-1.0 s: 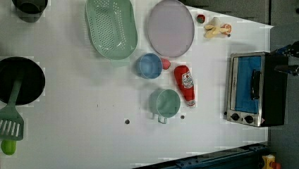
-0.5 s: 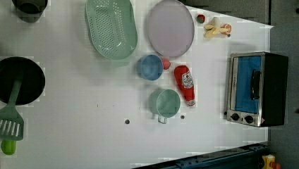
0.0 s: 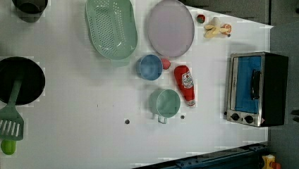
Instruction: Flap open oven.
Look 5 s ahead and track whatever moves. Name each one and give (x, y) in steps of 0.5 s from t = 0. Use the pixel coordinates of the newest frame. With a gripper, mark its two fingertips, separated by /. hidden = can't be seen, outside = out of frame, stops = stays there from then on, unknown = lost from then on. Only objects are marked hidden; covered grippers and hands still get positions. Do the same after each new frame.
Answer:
blue oven door with black handle: (248, 84) (248, 84) (248, 84) (248, 84) (247, 84) (247, 84) (246, 84) (235, 83) (225, 83) (221, 82) (221, 82)
robot gripper: (293, 113)/(293, 119) (280, 105)/(282, 109) (271, 97)/(273, 100) (263, 90)/(265, 92) (260, 89)/(262, 91) (257, 87)/(259, 89) (253, 85)/(254, 87) (234, 84)/(235, 87) (216, 84)/(217, 87) (211, 85)/(213, 88) (218, 75)/(221, 78)

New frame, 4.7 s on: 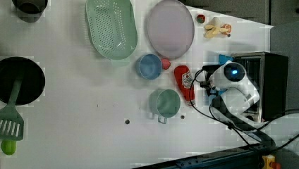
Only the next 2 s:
robot gripper: (213, 84)/(214, 86) (224, 70)/(227, 73) (261, 74)/(264, 78) (293, 77)/(295, 83) (281, 77)/(284, 81)

